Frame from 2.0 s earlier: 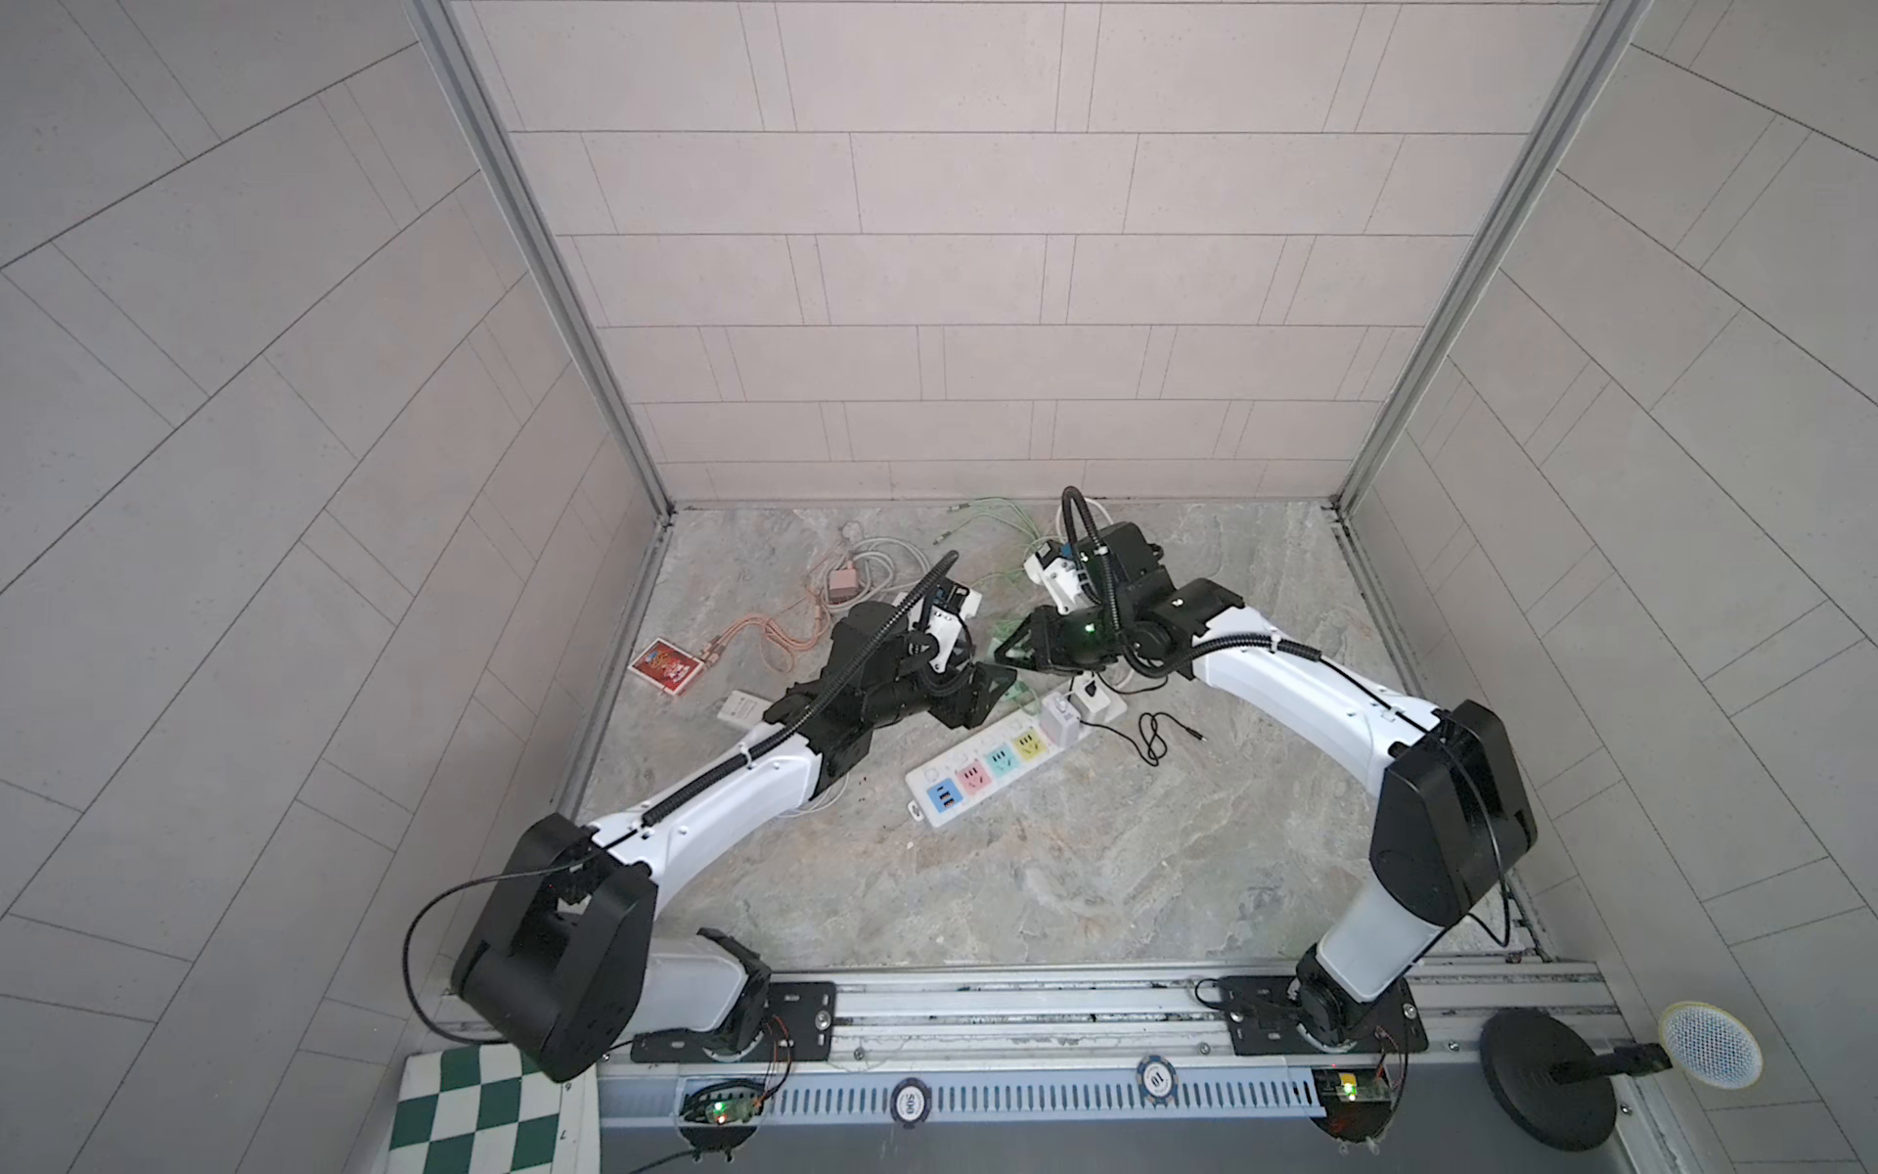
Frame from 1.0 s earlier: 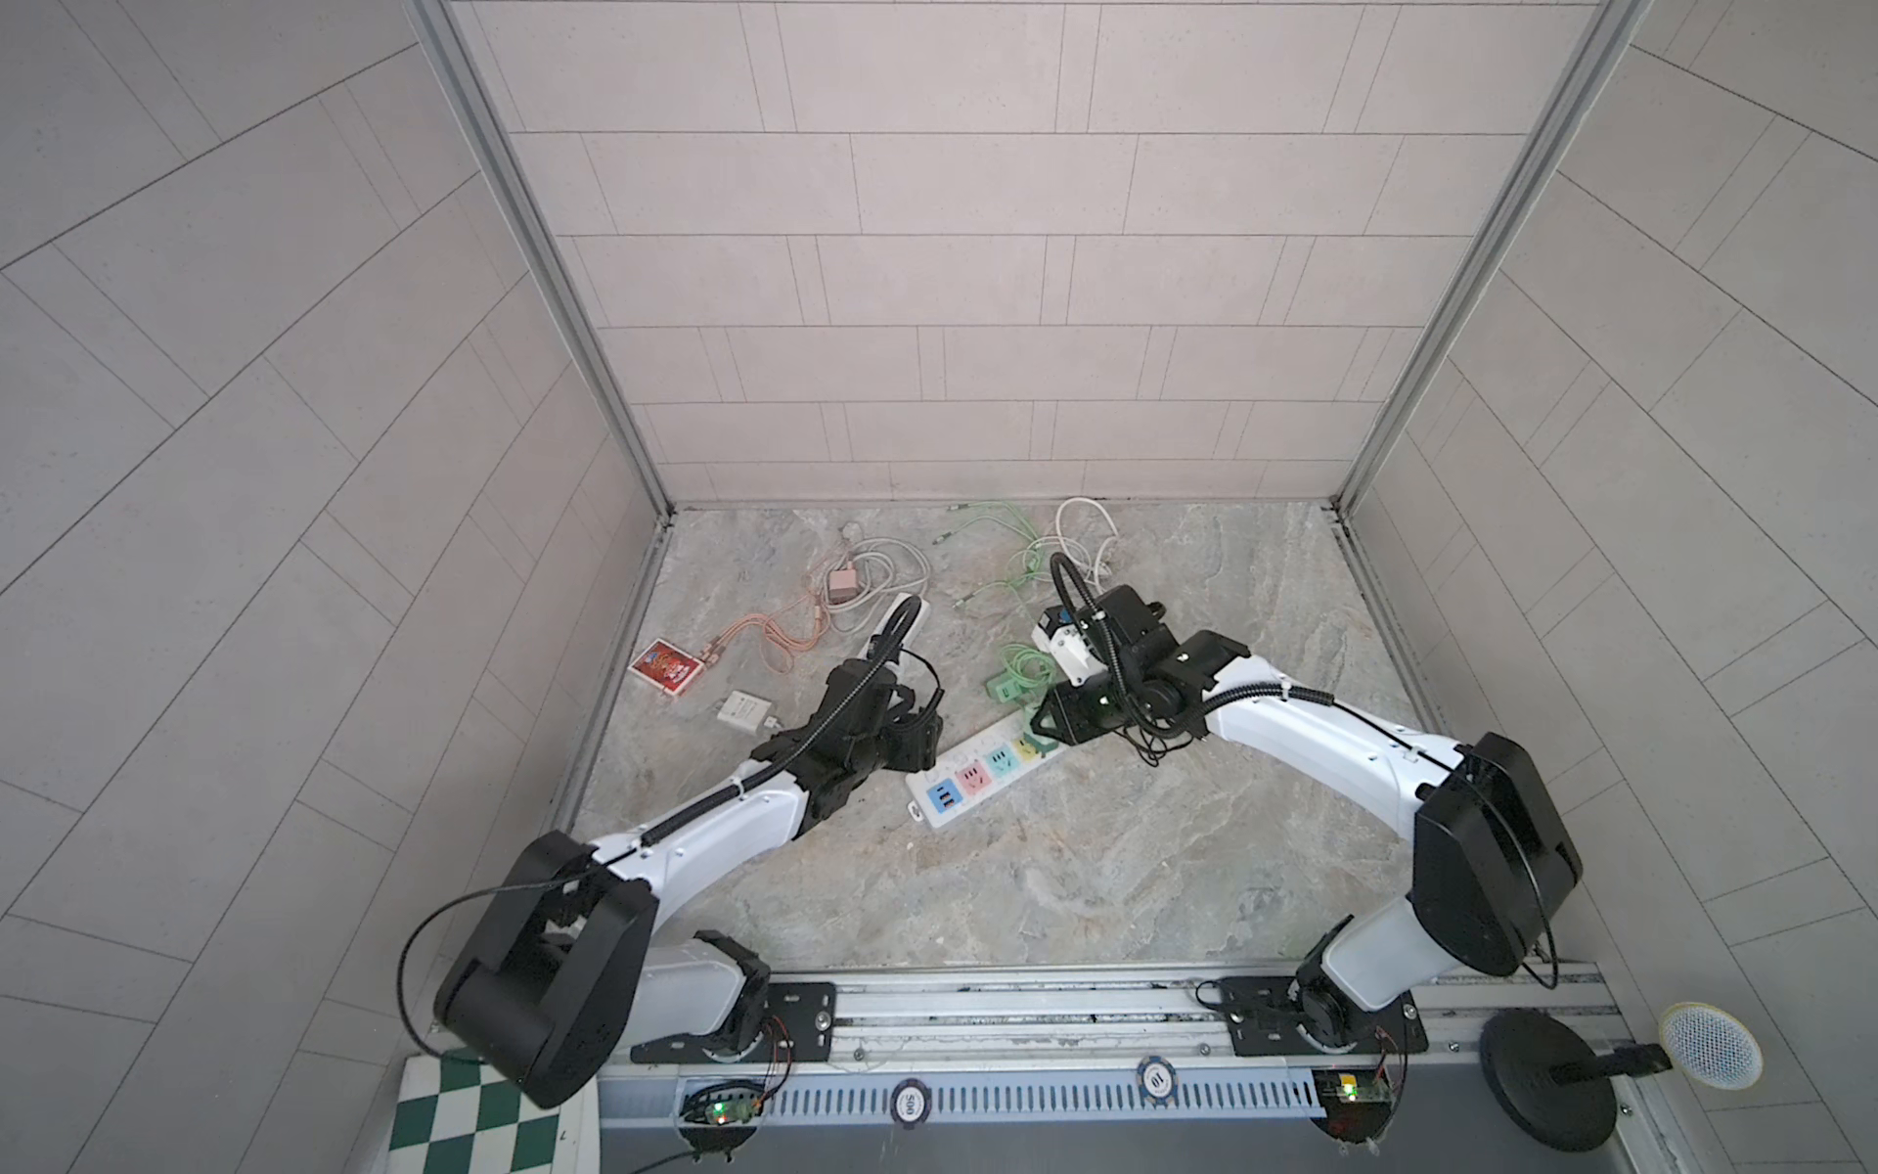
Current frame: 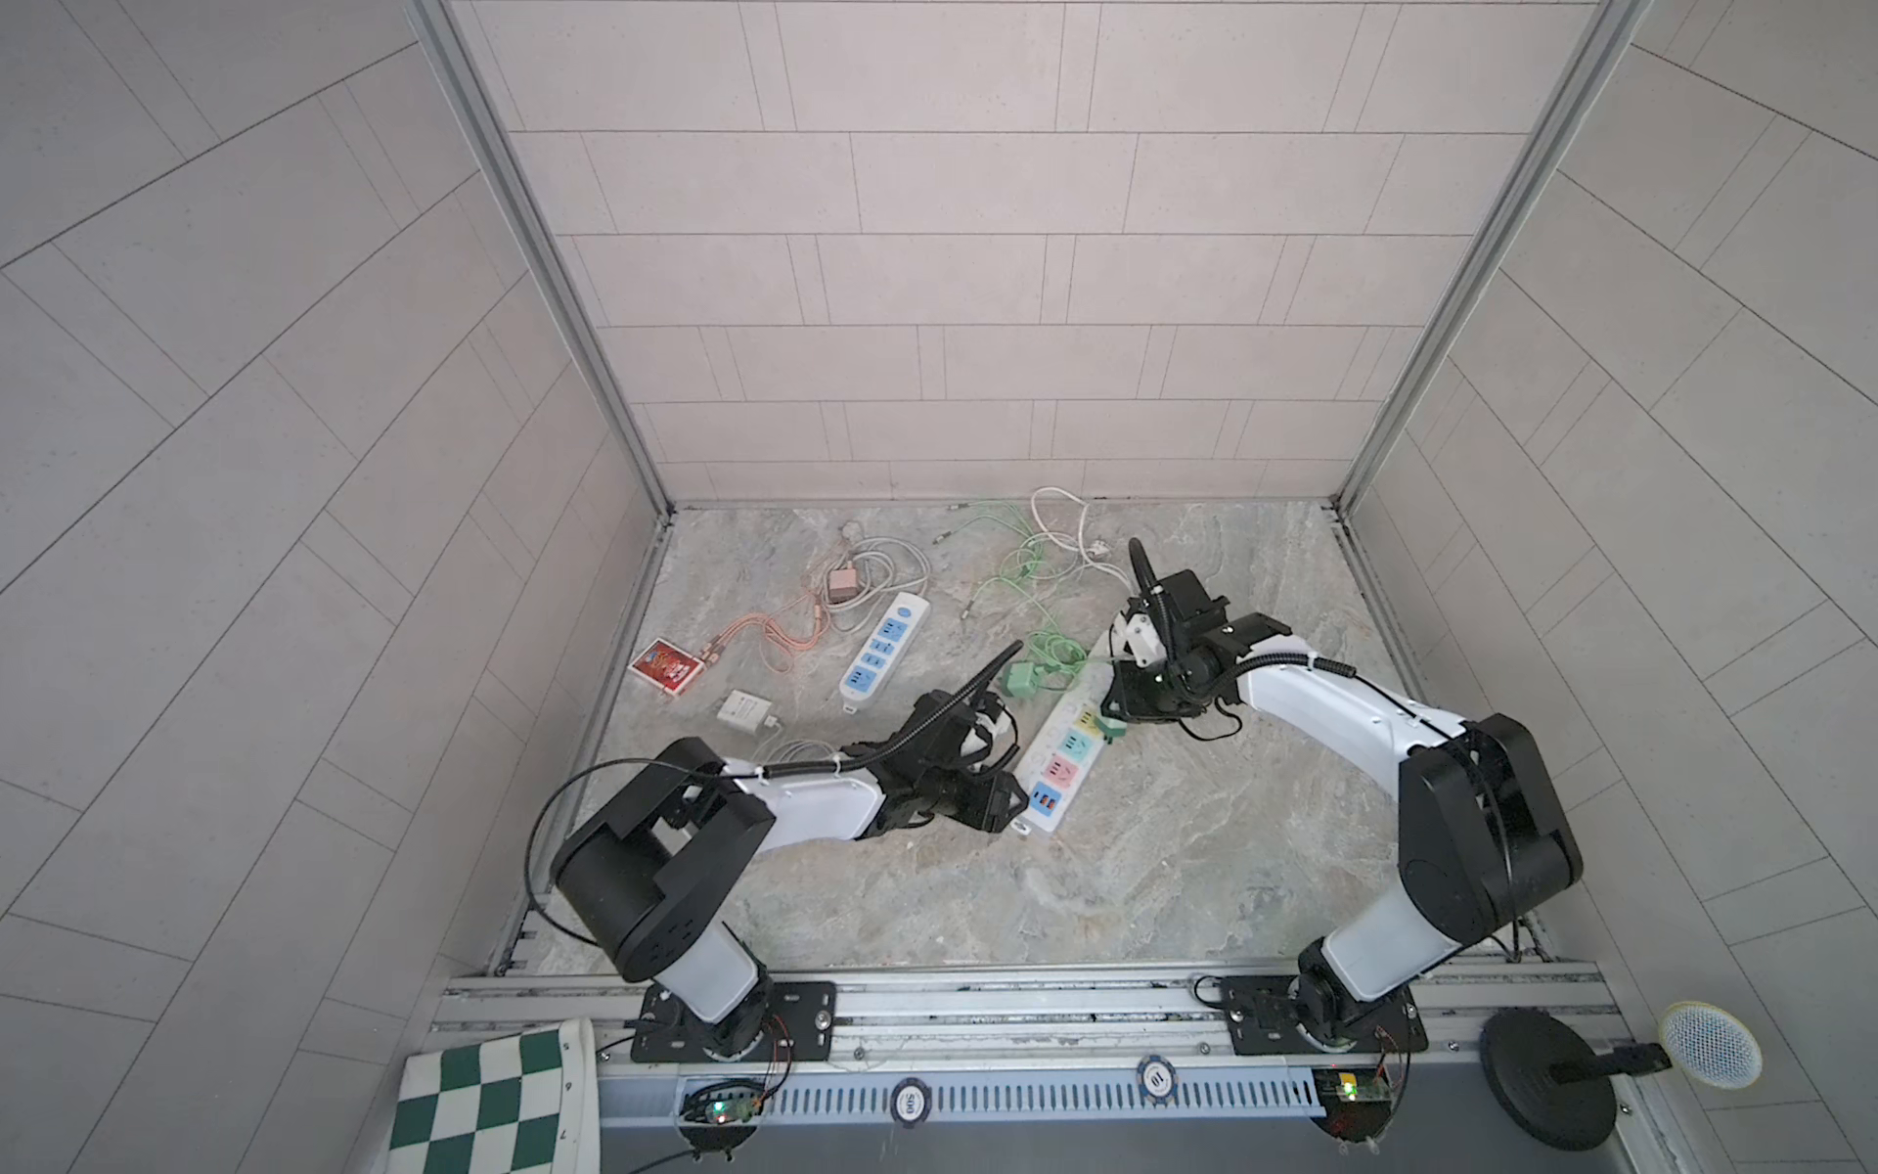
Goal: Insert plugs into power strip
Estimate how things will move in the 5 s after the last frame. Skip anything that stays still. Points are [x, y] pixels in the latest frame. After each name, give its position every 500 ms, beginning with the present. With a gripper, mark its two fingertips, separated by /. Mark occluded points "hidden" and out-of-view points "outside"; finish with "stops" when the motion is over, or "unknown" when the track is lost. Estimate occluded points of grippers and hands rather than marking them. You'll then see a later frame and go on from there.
large white power strip with coloured sockets: [1074, 740] [1101, 745] [1105, 745] [1100, 745] [1100, 745] [1100, 745] [1100, 745] [1100, 745] [1106, 745] [1113, 745] [1138, 745]
green plug with green cable: [1109, 716] [1126, 719] [1127, 724] [1115, 731] hidden hidden hidden hidden hidden [1136, 745] hidden
left gripper: [1018, 792]/[1012, 819] [1067, 814]/[1059, 838] [1053, 803]/[1048, 826] [985, 750]/[997, 769] [959, 742]/[971, 756] [957, 740]/[971, 751] [968, 751]/[983, 766] [1036, 787]/[1045, 804] [1094, 807]/[1092, 828] [1090, 818]/[1085, 842] [1135, 834]/[1130, 860]
right gripper: [1103, 707]/[1115, 722] [1118, 707]/[1130, 727] [1120, 712]/[1130, 733] [1107, 721]/[1118, 745] [1108, 731]/[1117, 757] [1103, 731]/[1112, 757] [1098, 737]/[1109, 763] [1100, 740]/[1112, 766] [1112, 745]/[1121, 772] [1131, 740]/[1137, 769] [1136, 740]/[1145, 769]

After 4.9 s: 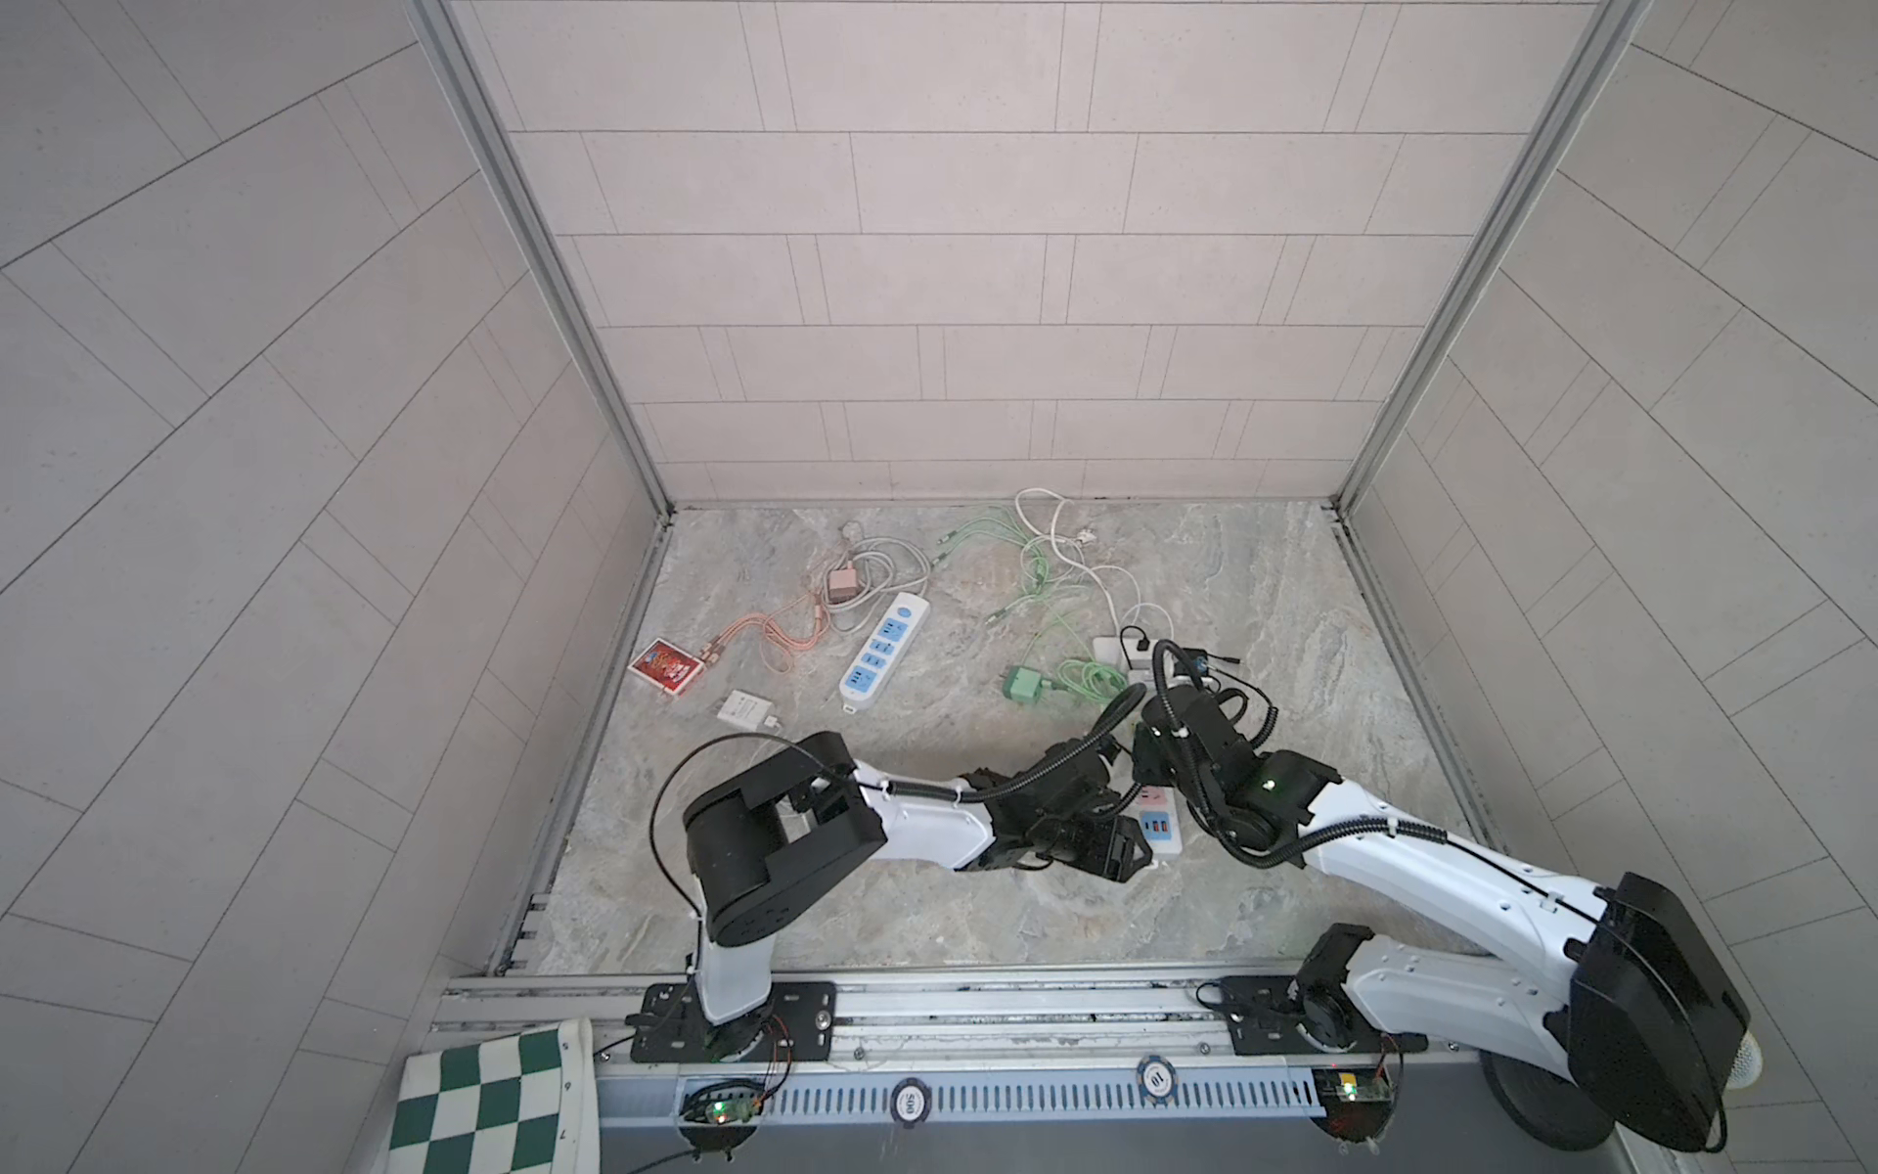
left gripper: [1144, 839]/[1138, 866] [1098, 810]/[1097, 834] [1069, 791]/[1069, 815] [1045, 765]/[1046, 789] [1029, 725]/[1031, 748] stops

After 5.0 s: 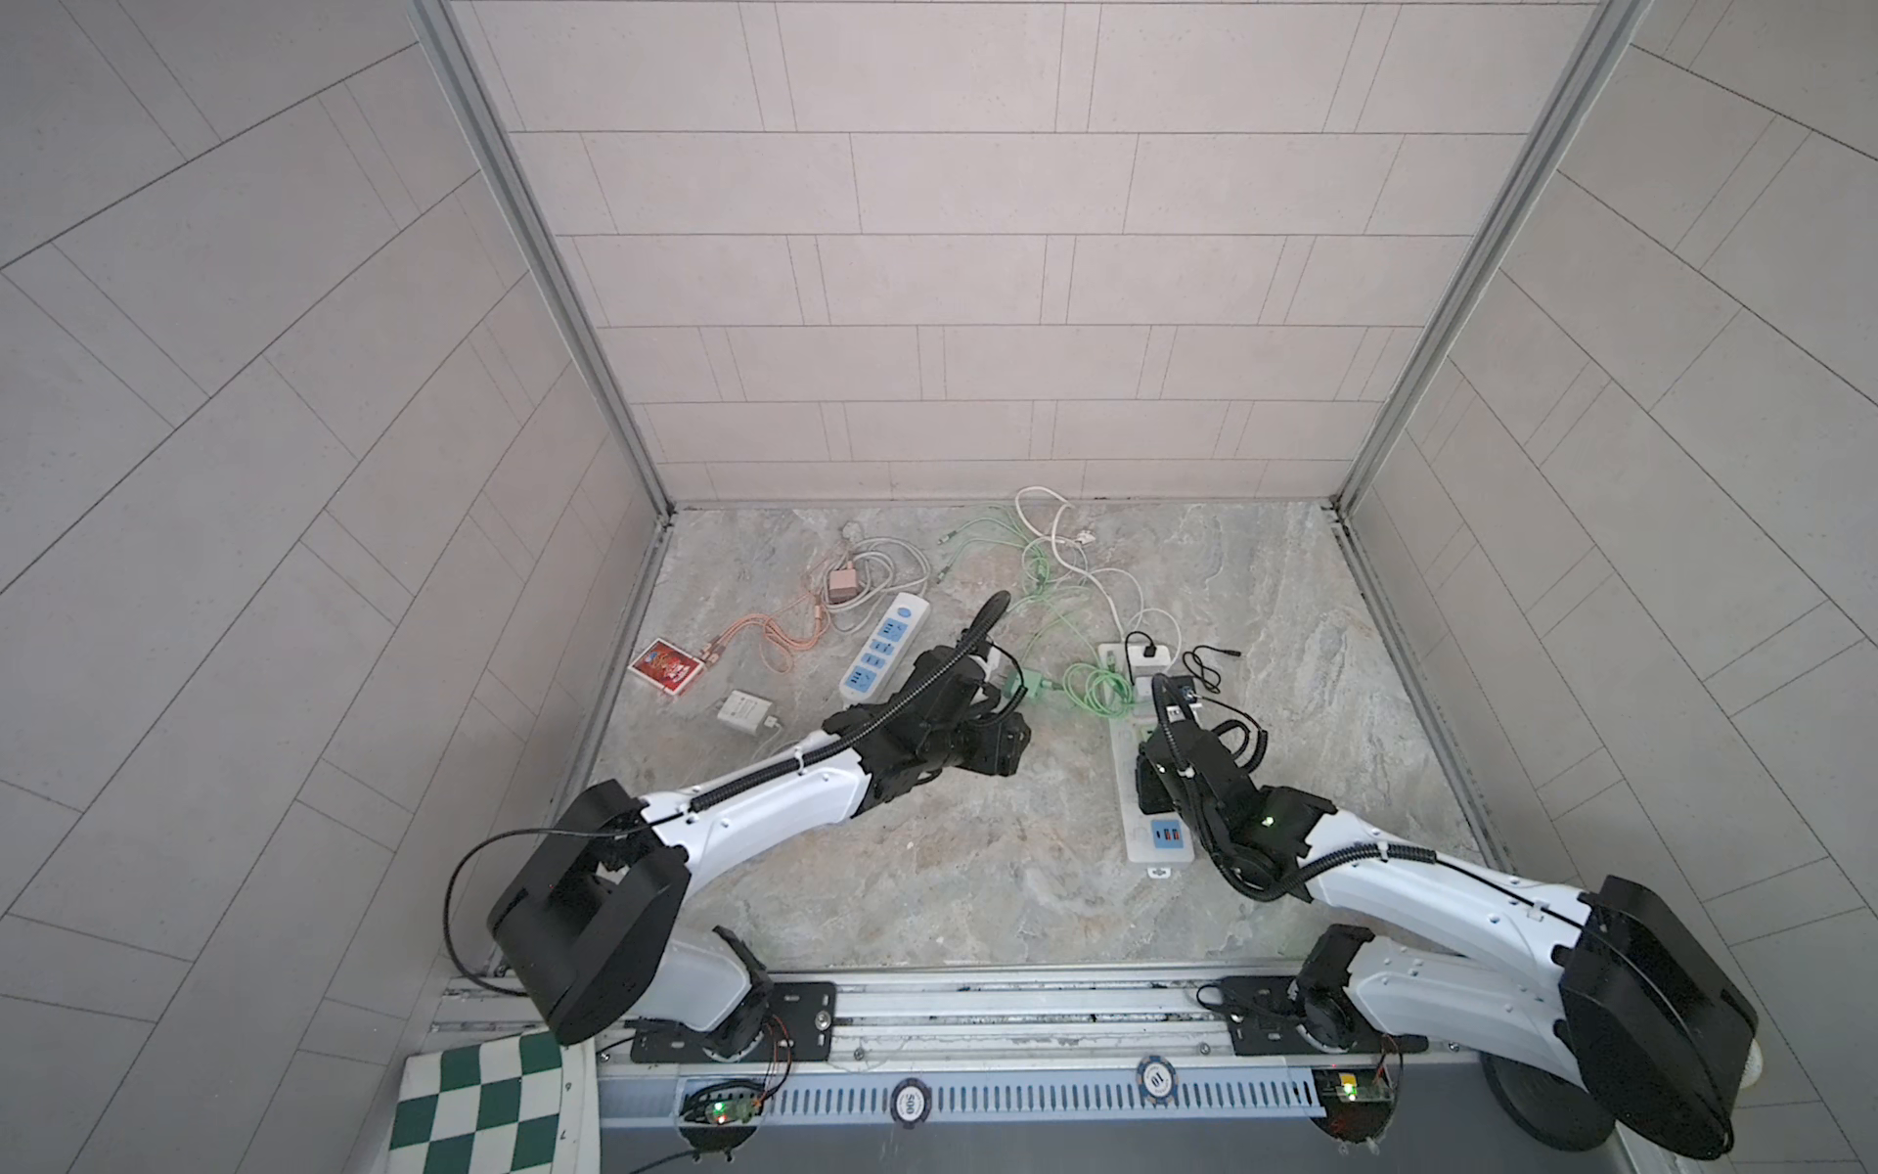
left gripper: [1024, 722]/[1027, 745] [1021, 716]/[1024, 740] [1021, 716]/[1024, 740] [1021, 716]/[1024, 739] [1021, 716]/[1024, 737] [1017, 712]/[1020, 733] [1025, 702]/[1022, 731] [1030, 696]/[1024, 728] [1041, 674]/[1034, 706] [1046, 690]/[1037, 719] [1037, 692]/[1026, 718]

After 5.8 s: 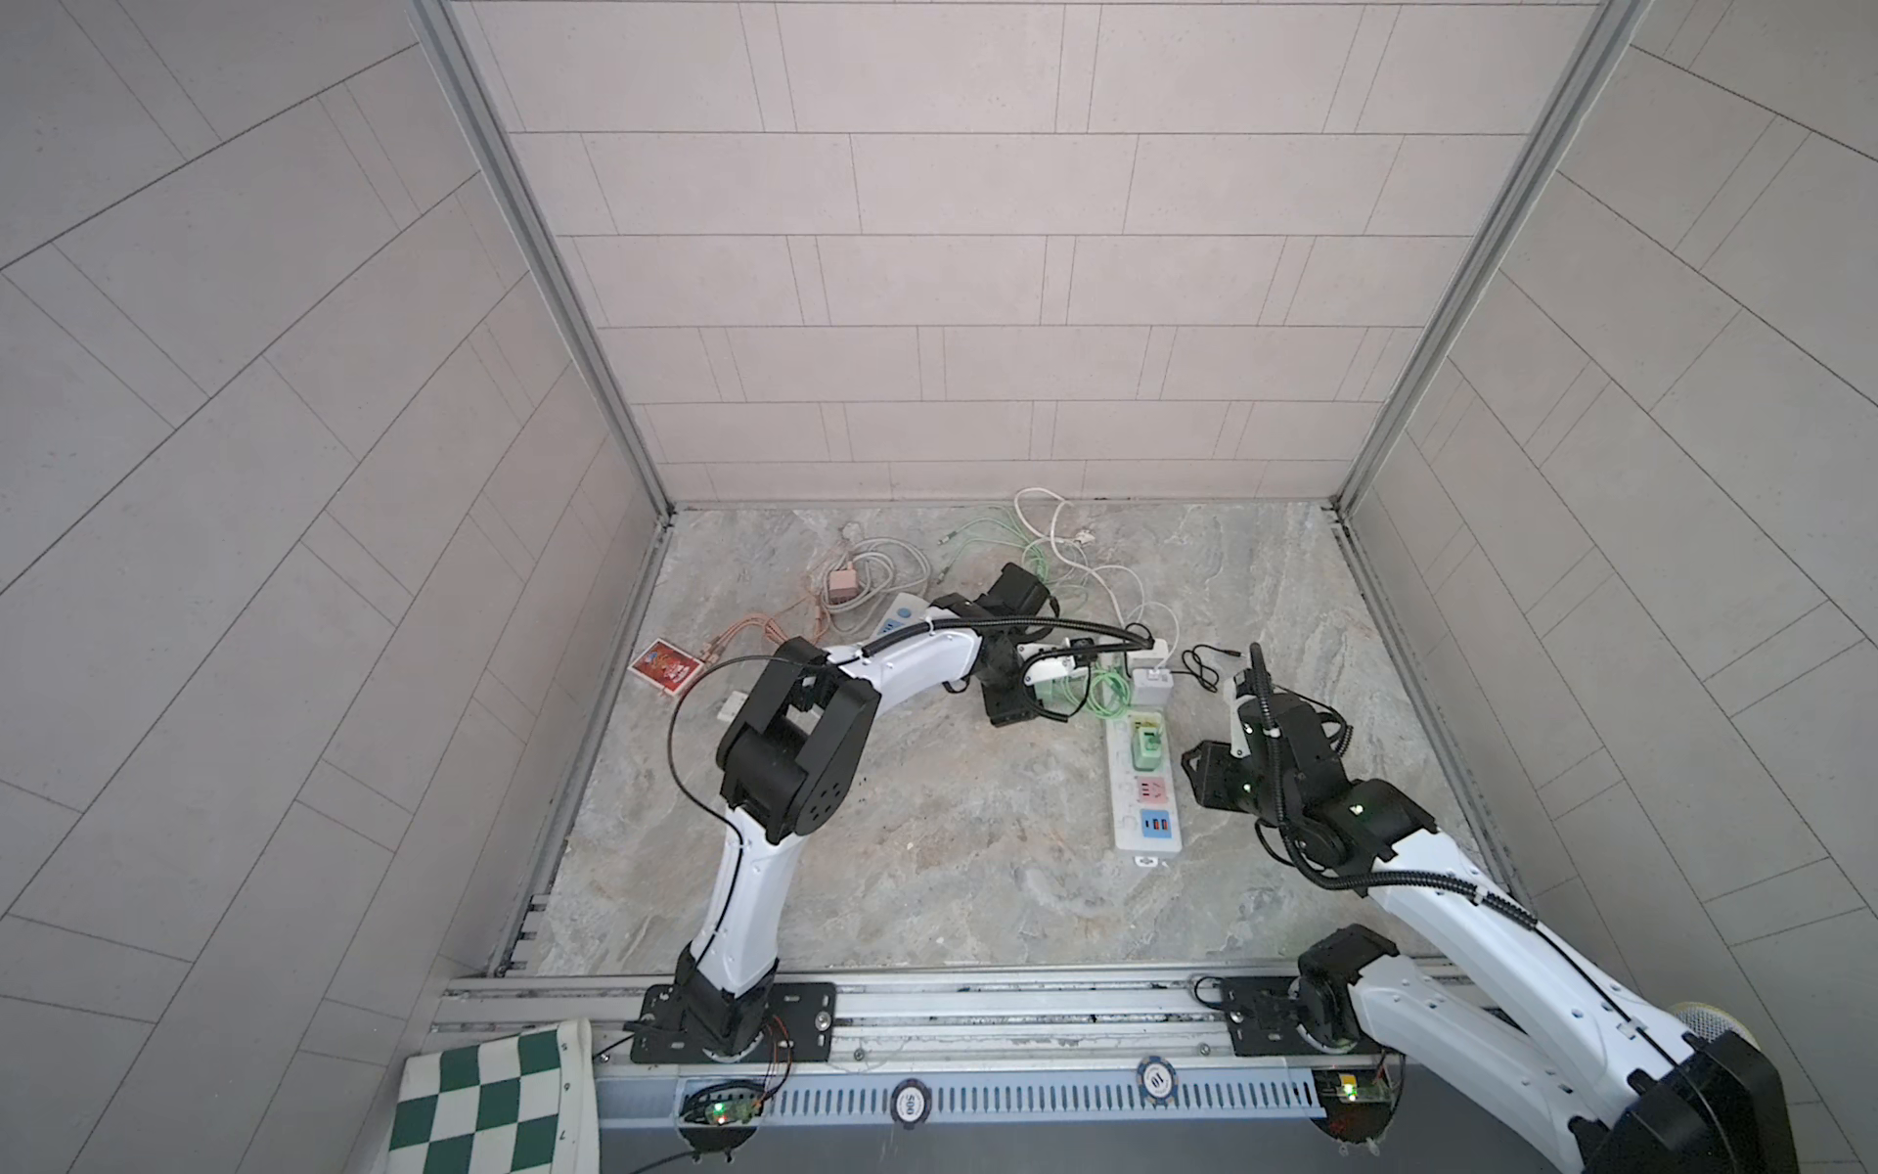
left gripper: [1024, 696]/[1009, 716] [1028, 691]/[1014, 712] [1031, 686]/[1017, 707] [1035, 679]/[1019, 699] [1029, 665]/[1011, 683] [974, 648]/[954, 670] [976, 688]/[983, 724] [982, 694]/[1032, 740] [965, 691]/[1025, 729] [961, 700]/[1025, 731] [971, 707]/[1045, 731]
right gripper: [1183, 757]/[1194, 778] [1185, 759]/[1196, 780] [1187, 761]/[1199, 781] [1188, 764]/[1200, 781] [1177, 761]/[1188, 778] [1139, 740]/[1147, 751] [1105, 713]/[1113, 725] [1067, 683]/[1076, 696] [1042, 670]/[1050, 686] [1026, 657]/[1036, 675] [1009, 672]/[1021, 687]

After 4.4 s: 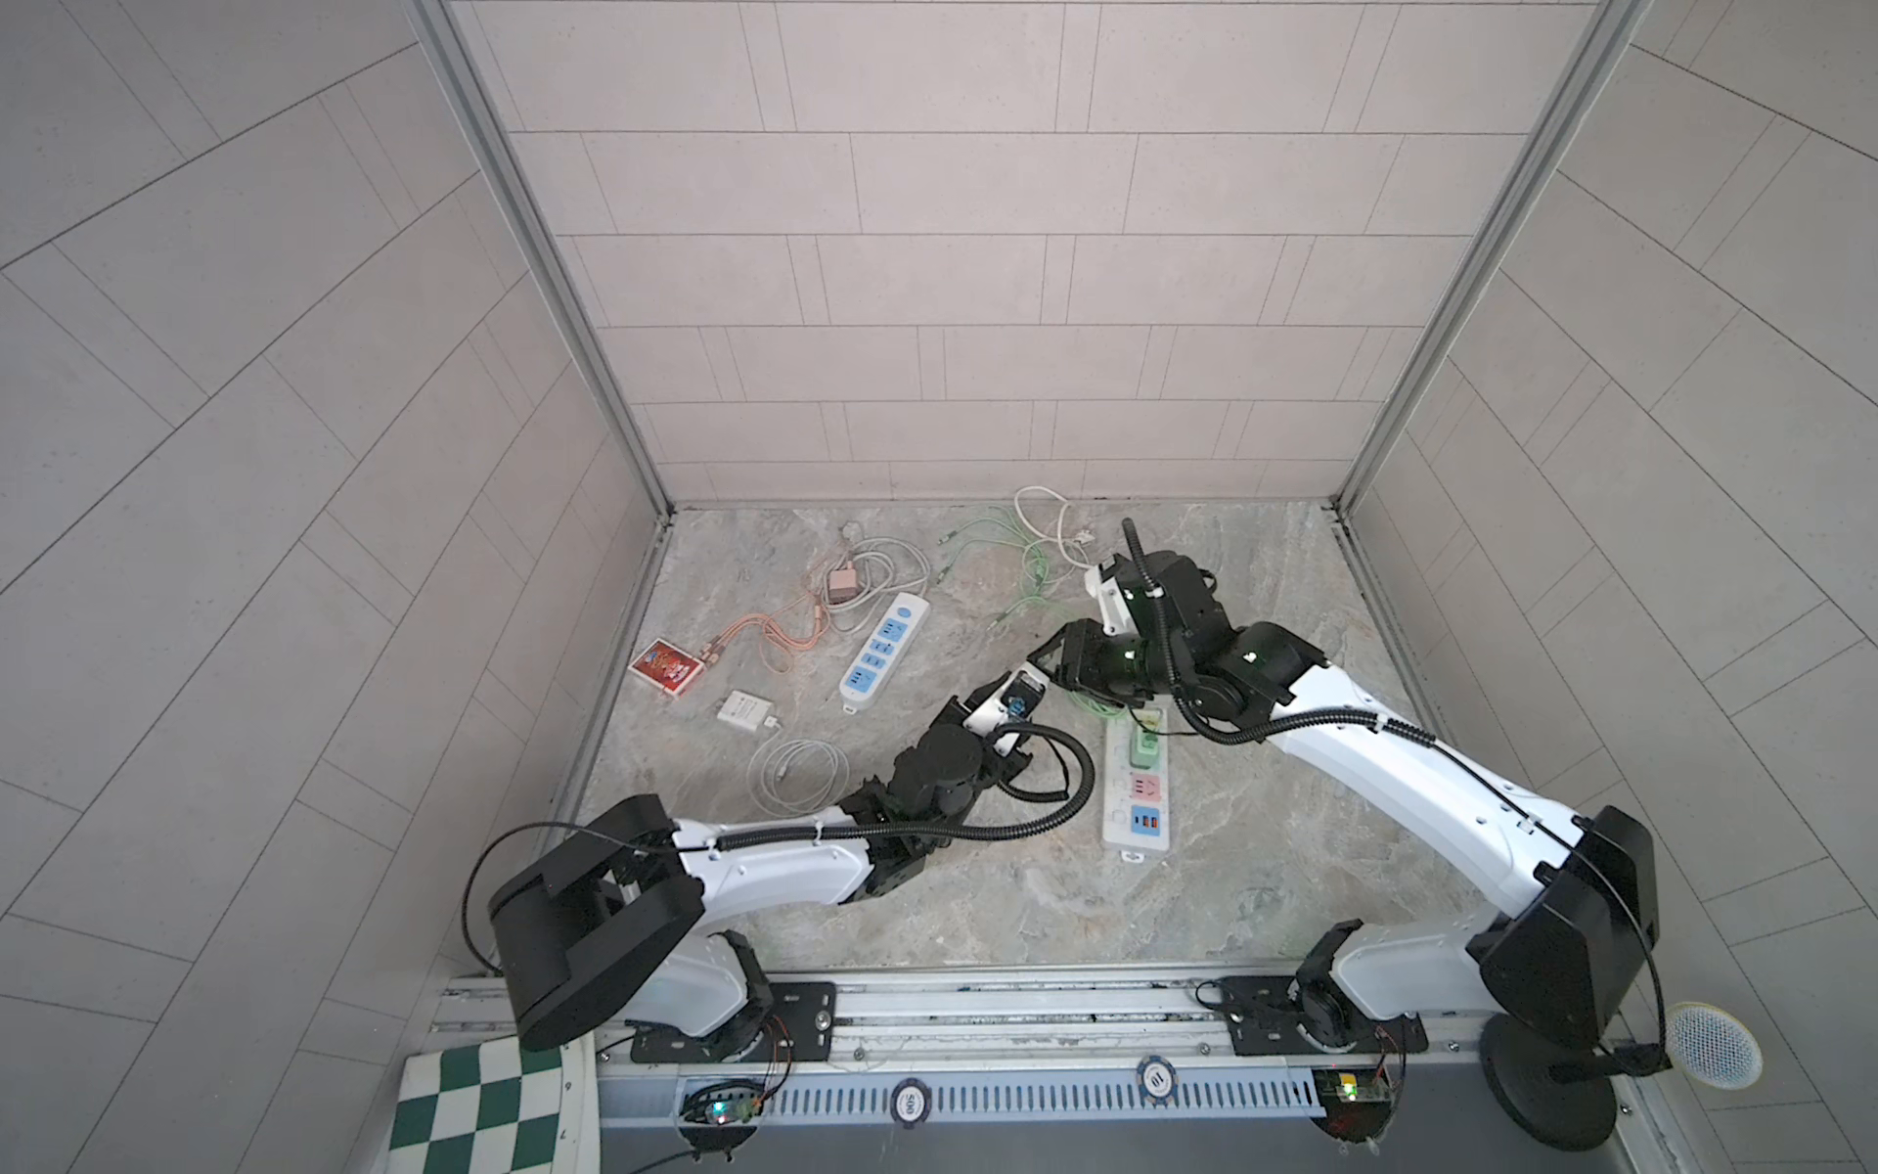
green plug with green cable: hidden hidden hidden [1036, 701] [1042, 704] [1097, 682] [1157, 712] [1169, 765] [1150, 771] hidden hidden
left gripper: [959, 699]/[1021, 731] [969, 706]/[1041, 731] [990, 698]/[1055, 727] [1014, 686]/[1069, 721] [1024, 669]/[1083, 722] [994, 662]/[1066, 720] [950, 669]/[1025, 720] [923, 681]/[996, 718] [911, 689]/[984, 722] [900, 690]/[977, 719] [896, 690]/[972, 718]
right gripper: [1030, 655]/[1039, 672] [1013, 669]/[1024, 684] [1017, 679]/[1030, 693] [1026, 687]/[1040, 701] [1036, 696]/[1051, 710] [1091, 676]/[1102, 691] [1150, 703]/[1160, 719] [1161, 757]/[1173, 776] [1144, 762]/[1156, 785] [1132, 763]/[1144, 787] [1129, 764]/[1141, 787]

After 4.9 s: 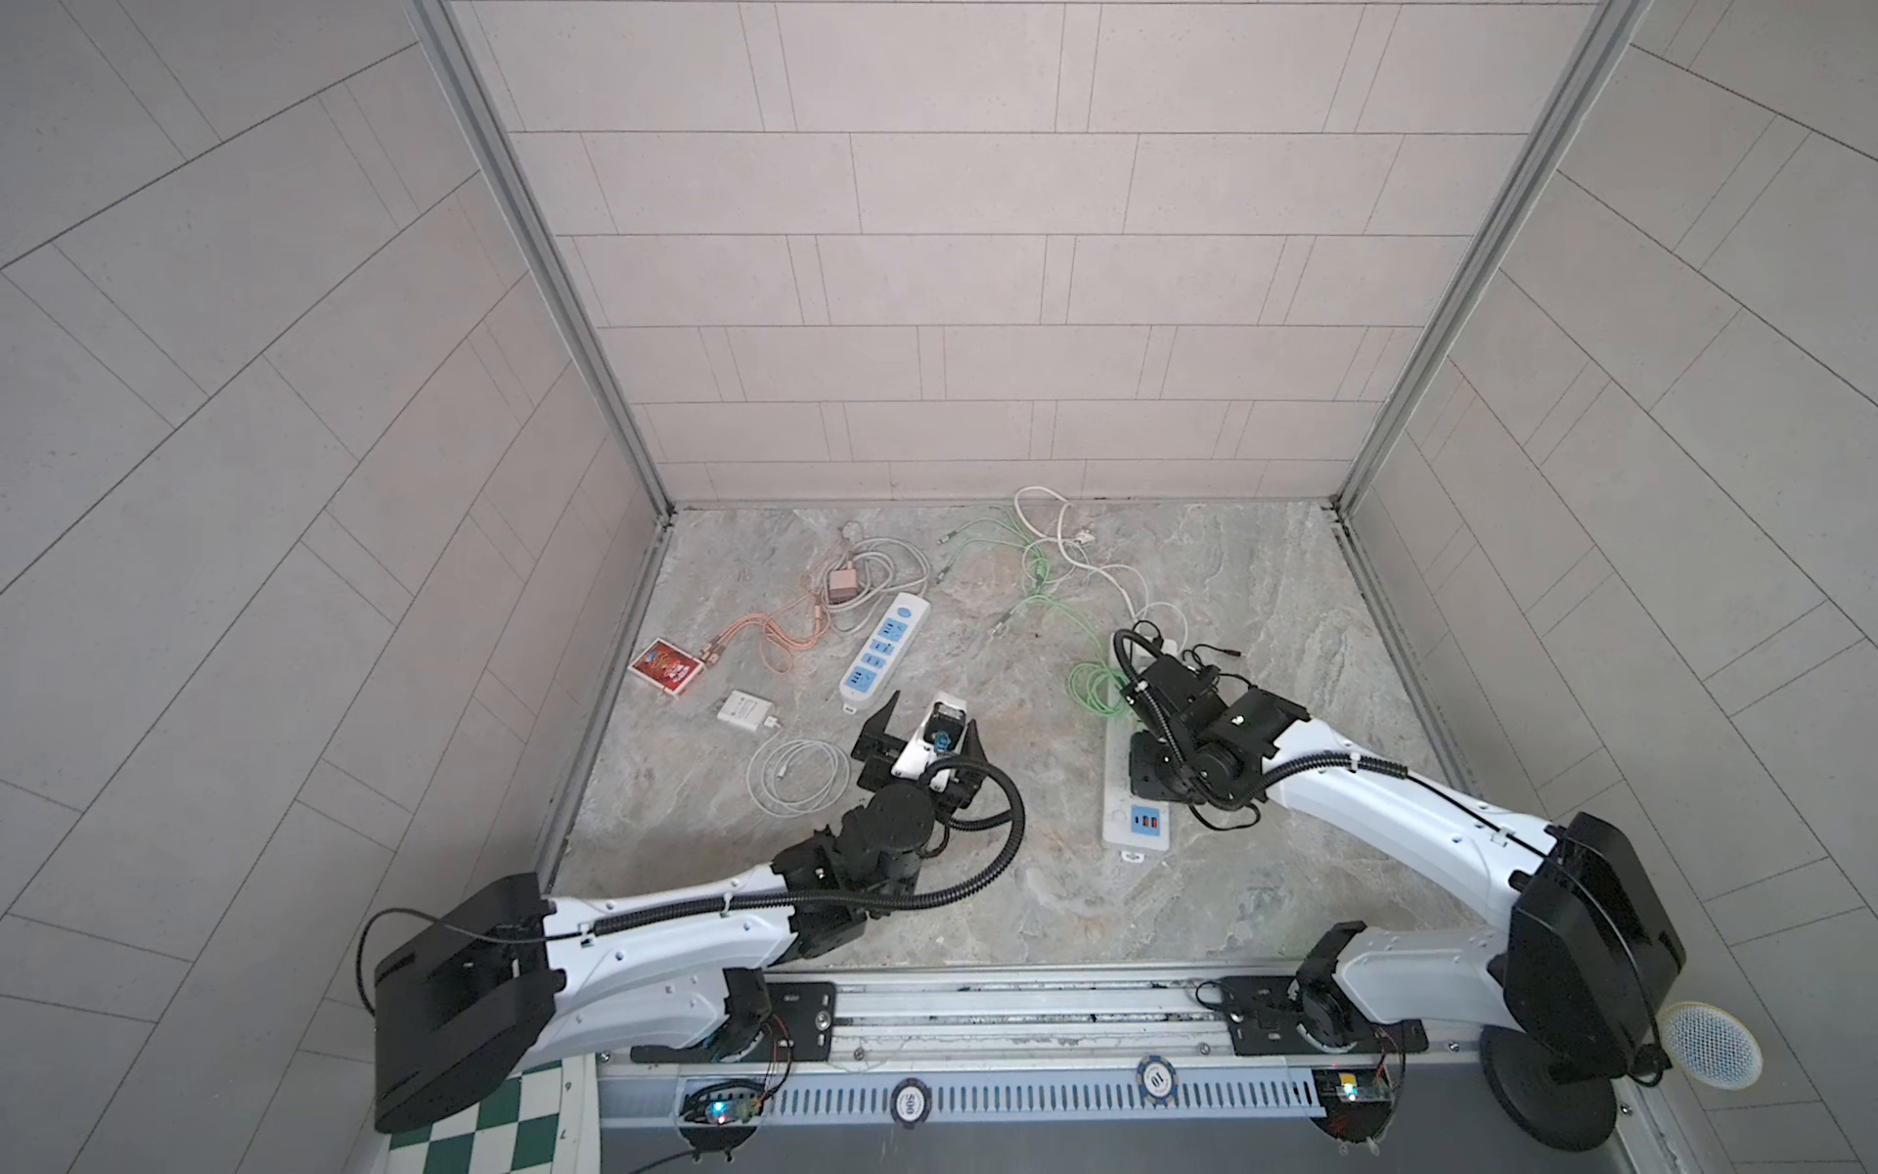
large white power strip with coloured sockets: [1138, 740] [1138, 740] [1136, 731] [1136, 727] [1135, 724] [1130, 714] [1155, 688] [1194, 668] [1211, 672] stops
white adapter with black cable: [1156, 666] [1156, 666] [1159, 655] [1159, 651] [1158, 647] [1154, 635] hidden [1227, 593] stops
left gripper: [898, 690]/[974, 719] [889, 690]/[965, 713] [889, 690]/[965, 716] [886, 689]/[965, 716] [880, 687]/[957, 713] [856, 687]/[940, 708] [790, 669]/[873, 673] [774, 625]/[847, 625] [841, 636]/[888, 637] [879, 663]/[919, 666] [867, 673]/[921, 674]
right gripper: [1130, 763]/[1141, 787] [1127, 766]/[1138, 790] [1130, 760]/[1141, 784] [1126, 757]/[1138, 781] [1118, 755]/[1131, 779] [1099, 741]/[1116, 764] [1132, 708]/[1145, 731] [1176, 686]/[1190, 707] [1197, 688]/[1212, 709] [1205, 697]/[1220, 717] [1213, 694]/[1225, 717]

